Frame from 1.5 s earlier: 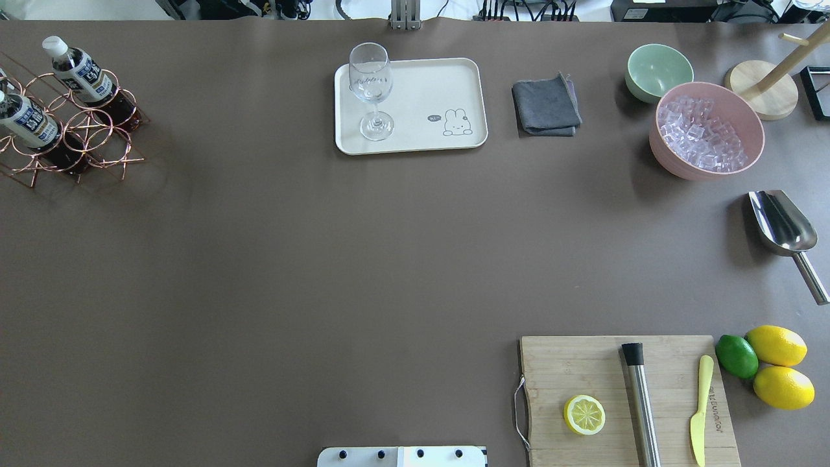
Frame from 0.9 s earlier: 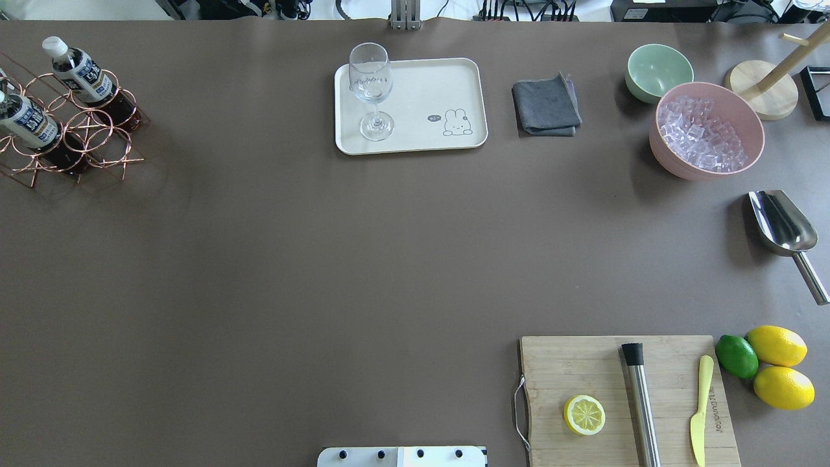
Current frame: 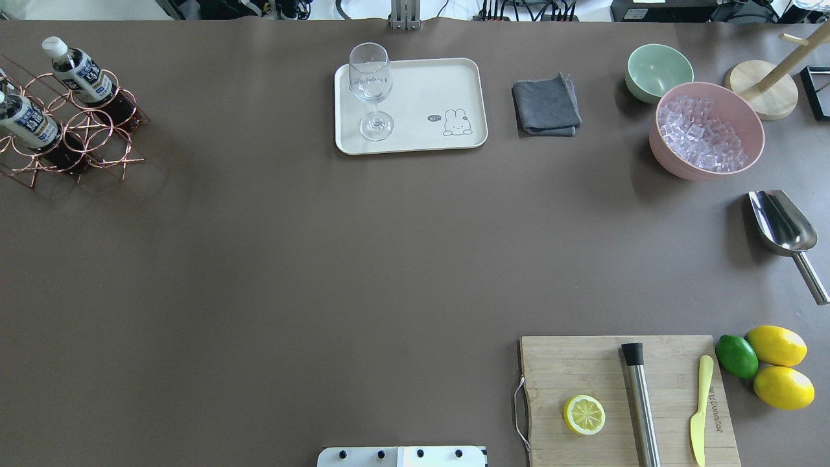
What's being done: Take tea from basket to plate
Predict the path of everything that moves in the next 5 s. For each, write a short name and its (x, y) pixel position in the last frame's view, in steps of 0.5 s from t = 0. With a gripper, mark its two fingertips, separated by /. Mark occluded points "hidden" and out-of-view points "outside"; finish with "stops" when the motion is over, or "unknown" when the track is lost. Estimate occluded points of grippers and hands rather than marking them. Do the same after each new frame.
copper wire basket: (65, 126) (65, 126) (65, 126) (66, 121) (66, 115) (67, 109) (102, 102) (151, 109) (208, 131) (266, 166) (326, 209)
tea bottle: (92, 86) (92, 86) (92, 86) (94, 82) (97, 78) (99, 75) (145, 67) (202, 74) (262, 99) (318, 131) (371, 167)
tea bottle: (40, 131) (40, 131) (40, 131) (39, 126) (37, 120) (35, 114) (82, 109) (141, 119) (202, 144) (264, 181) (325, 226)
tea bottle: (9, 96) (9, 96) (9, 96) (10, 89) (11, 81) (12, 73) (47, 65) (96, 73) (153, 99) (208, 139) (263, 189)
robot's left gripper: outside outside outside outside outside outside outside/(27, 0) outside/(94, 7) (160, 15)/(160, 30) (237, 84)/(239, 100) (291, 134)/(296, 150)
robot's right gripper: outside outside outside outside outside outside outside outside (807, 142)/outside (776, 98)/(798, 66) (673, 98)/(699, 68)

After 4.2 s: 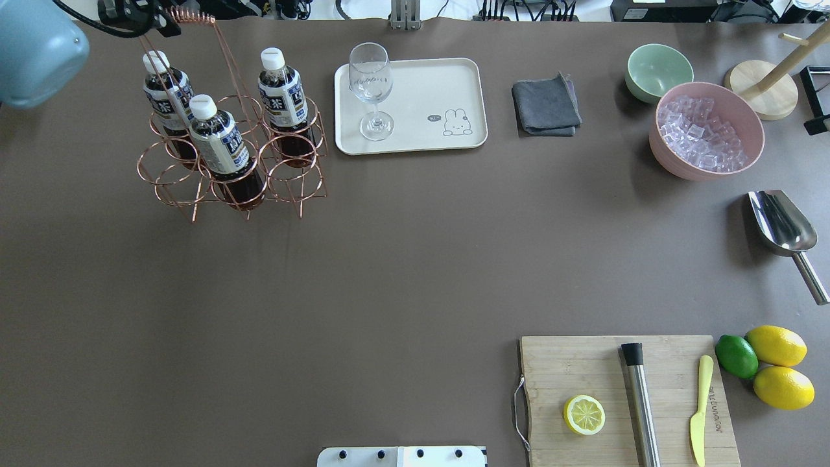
copper wire basket: (231, 140) (290, 183) (350, 226) (388, 261) (391, 260) (398, 257) stops
tea bottle: (287, 109) (339, 145) (392, 182) (427, 214) (436, 217) (448, 214) stops
tea bottle: (227, 154) (288, 199) (349, 244) (388, 280) (389, 278) (396, 271) stops
tea bottle: (175, 109) (230, 159) (285, 209) (321, 245) (329, 235) (339, 227) stops
robot's left gripper: (191, 36)/(191, 51) (259, 109)/(261, 125) (317, 155)/(323, 171) (357, 192)/(362, 208) (369, 200)/(372, 217) (376, 209)/(378, 226) (376, 211)/(379, 228) (372, 215)/(375, 231) stops
robot's right gripper: (797, 125)/(821, 97) (744, 89)/(768, 58) (617, 110)/(645, 81) (550, 116)/(579, 87) (514, 138)/(544, 109) (475, 151)/(506, 120) (454, 168)/(484, 134) (433, 198)/(464, 159) (431, 204)/(462, 164) (428, 201)/(459, 163) (428, 196)/(454, 163)

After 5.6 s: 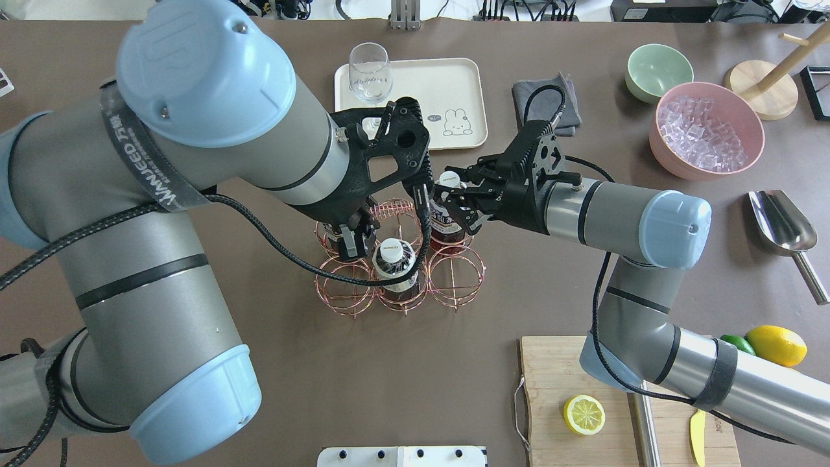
copper wire basket: (399, 259) (399, 259) (399, 260) (399, 261) (399, 261) (397, 261) (370, 238) (297, 185) (253, 162) (145, 146) (105, 135)
tea bottle: (449, 211) (446, 213) (451, 200) (457, 185) (463, 155) (465, 131) (443, 58) (439, 29) (441, 26) (450, 50) (451, 63)
tea bottle: (396, 270) (396, 270) (396, 272) (396, 274) (395, 275) (393, 275) (366, 258) (290, 203) (244, 178) (131, 161) (83, 147)
tea bottle: (342, 230) (342, 230) (343, 230) (344, 231) (344, 230) (343, 227) (309, 212) (233, 156) (188, 132) (73, 121) (36, 105)
robot's left gripper: (370, 214)/(373, 231) (370, 214)/(373, 231) (371, 214)/(373, 231) (369, 214)/(371, 231) (367, 212)/(370, 229) (357, 197)/(359, 213) (332, 158)/(334, 175) (237, 92)/(238, 109) (97, 58)/(99, 73) outside outside
robot's right gripper: (429, 188)/(443, 170) (425, 189)/(437, 174) (422, 176)/(436, 161) (444, 132)/(458, 117) (444, 101)/(459, 87) (446, 43)/(463, 31) outside outside outside (441, 14)/(456, 6) (439, 24)/(454, 16)

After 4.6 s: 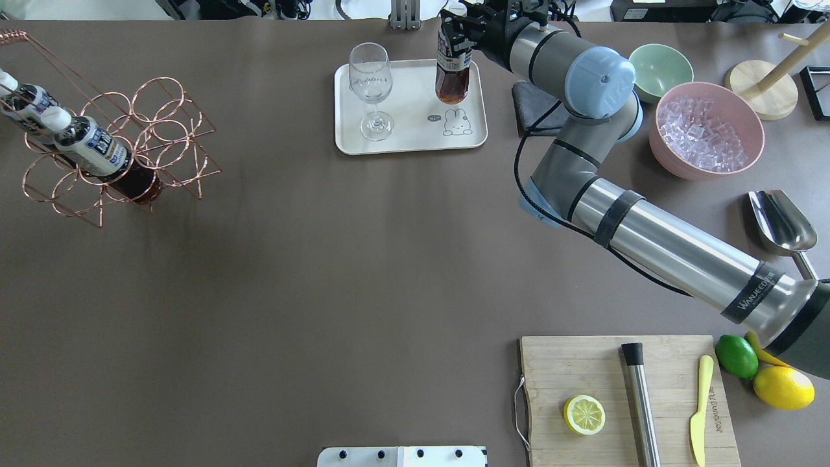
copper wire basket: (119, 143) (102, 133) (85, 124) stops
tea bottle: (453, 56) (451, 65) (449, 73) stops
tea bottle: (104, 157) (78, 144) (53, 132) (44, 128) (42, 132) (41, 133) (47, 132) stops
tea bottle: (45, 118) (34, 102) (23, 87) stops
robot's right gripper: (444, 19)/(459, 12) (437, 27)/(452, 19) (435, 33)/(449, 25) (434, 33)/(451, 24) (426, 39)/(466, 16) (431, 16)/outside outside (550, 13)/outside (650, 35)/(707, 9) (813, 61)/outside outside

